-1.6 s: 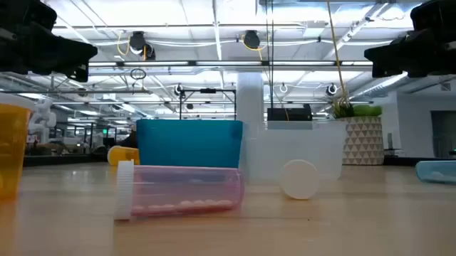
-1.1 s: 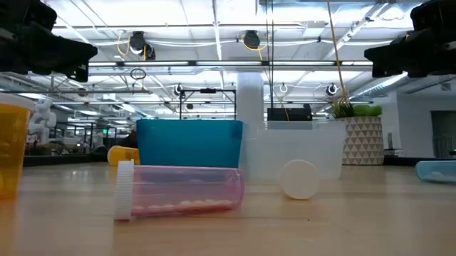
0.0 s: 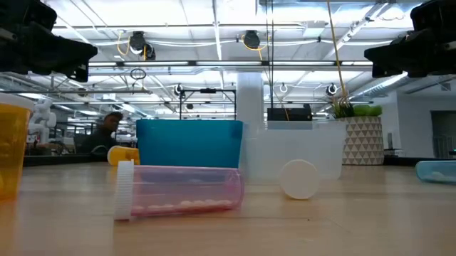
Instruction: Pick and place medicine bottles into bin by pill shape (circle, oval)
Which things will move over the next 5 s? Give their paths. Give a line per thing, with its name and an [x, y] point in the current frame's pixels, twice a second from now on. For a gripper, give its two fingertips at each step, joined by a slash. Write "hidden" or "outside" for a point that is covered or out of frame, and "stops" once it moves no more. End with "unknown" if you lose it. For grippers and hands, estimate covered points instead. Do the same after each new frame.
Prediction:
robot's left gripper: [95, 52]/[91, 50] [95, 52]/[91, 50] [95, 52]/[91, 51] [95, 52]/[91, 50] [95, 52]/[91, 50] [99, 43]/[96, 40] [107, 6]/[104, 3] outside outside [170, 15]/[168, 13] [170, 16]/[168, 14]
robot's right gripper: [369, 63]/[369, 63] [369, 63]/[369, 63] [369, 63]/[369, 63] [369, 63]/[369, 63] [369, 63]/[369, 63] [369, 63]/[369, 63] [366, 58]/[366, 58] [365, 57]/[365, 57] [361, 66]/[361, 66] [345, 43]/[345, 43] [322, 34]/[322, 34]

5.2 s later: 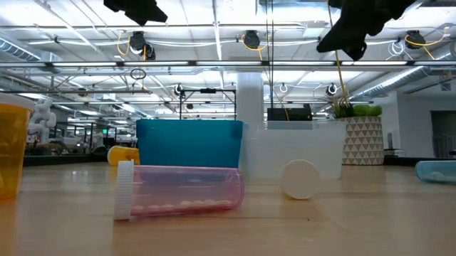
robot's left gripper: [167, 22]/[165, 20] [163, 69]/[161, 69] [133, 110]/[128, 110] [122, 117]/[116, 126] [121, 118]/[116, 127] [115, 131]/[110, 141] [115, 129]/[116, 138] [113, 142]/[115, 150] [112, 148]/[114, 151] [127, 130]/[121, 138] [131, 131]/[118, 141]
robot's right gripper: [319, 47]/[319, 47] [312, 64]/[312, 64] [307, 64]/[307, 64] [300, 56]/[300, 56] stops

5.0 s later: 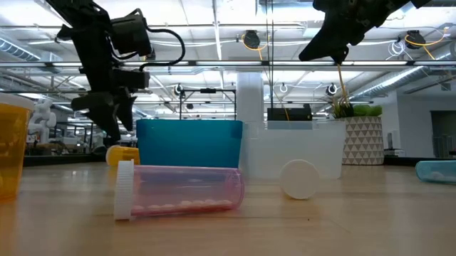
small orange pill bottle: [124, 156] [125, 157] [128, 157] [126, 157] [125, 157] [124, 157] [125, 157] [130, 148] [141, 131] [174, 82] [198, 50]
robot's left gripper: [131, 131]/[118, 141] [124, 154]/[105, 165] [123, 154]/[110, 164] [124, 153]/[114, 165] [123, 147]/[114, 155] [118, 159]/[106, 168] [116, 161]/[106, 167] [114, 161]/[108, 167] [130, 137]/[125, 142] [164, 93]/[161, 95] [190, 68]/[188, 68]
robot's right gripper: [301, 56]/[301, 56] [301, 56]/[301, 56] [301, 56]/[301, 56] [302, 57]/[302, 57] [304, 54]/[304, 54] [304, 52]/[304, 52] [304, 52]/[304, 52] [298, 56]/[298, 56] [253, 56]/[253, 56] [229, 51]/[231, 57] [225, 35]/[231, 47]

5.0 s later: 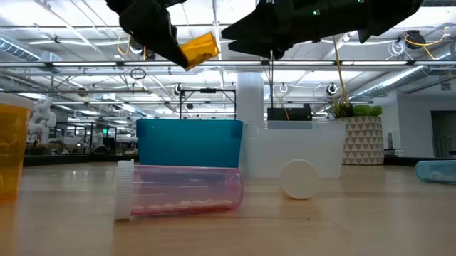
small orange pill bottle: [198, 50] [209, 49] [216, 47] [217, 47] [227, 39] [239, 29] [257, 15] [274, 2] [270, 3] stops
robot's left gripper: [190, 68]/[188, 68] [200, 69]/[198, 71] [208, 63]/[206, 64] [208, 63]/[206, 64] [212, 55]/[211, 55] [200, 28]/[198, 20] [202, 20]/[203, 7] outside outside outside outside
robot's right gripper: [225, 35]/[231, 47] [224, 34]/[231, 47] [224, 32]/[230, 44] [226, 35]/[229, 42] [226, 35]/[230, 42] [227, 31]/[231, 39] outside/[269, 12] outside/[287, 5] outside/[281, 3] outside/[279, 3] outside

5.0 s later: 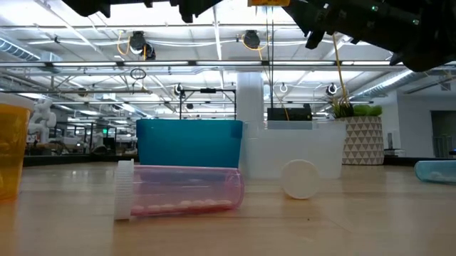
small orange pill bottle: [269, 0] [269, 0] [269, 0] [269, 0] [267, 0] [243, 7] [212, 16] hidden hidden hidden hidden
robot's left gripper: outside [239, 5]/outside [255, 5]/outside outside outside [234, 0]/outside [194, 48]/[193, 36] [185, 106]/[185, 102] [183, 133]/[183, 134] [186, 129]/[185, 130] [191, 87]/[192, 82]
robot's right gripper: outside outside outside outside outside [280, 5]/[276, 28] [297, 32]/[294, 52] [297, 36]/[294, 55] [297, 37]/[294, 57] stops

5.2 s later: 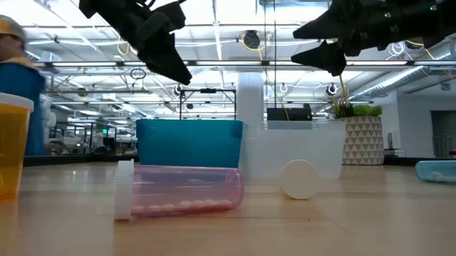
robot's left gripper: [189, 83]/[191, 79] [188, 88]/[190, 85] [182, 94]/[184, 92] [179, 98]/[181, 95] [176, 103]/[178, 100] [178, 102]/[180, 99] [181, 99]/[183, 96] stops
robot's right gripper: [294, 34]/[293, 56] [293, 36]/[293, 60] [252, 74]/[261, 83] [221, 100]/[230, 103] [216, 115]/[226, 117] [216, 127]/[226, 128] [214, 136]/[225, 136] [213, 138]/[224, 138] [214, 137]/[222, 138] [214, 137]/[222, 138] [215, 123]/[223, 124]

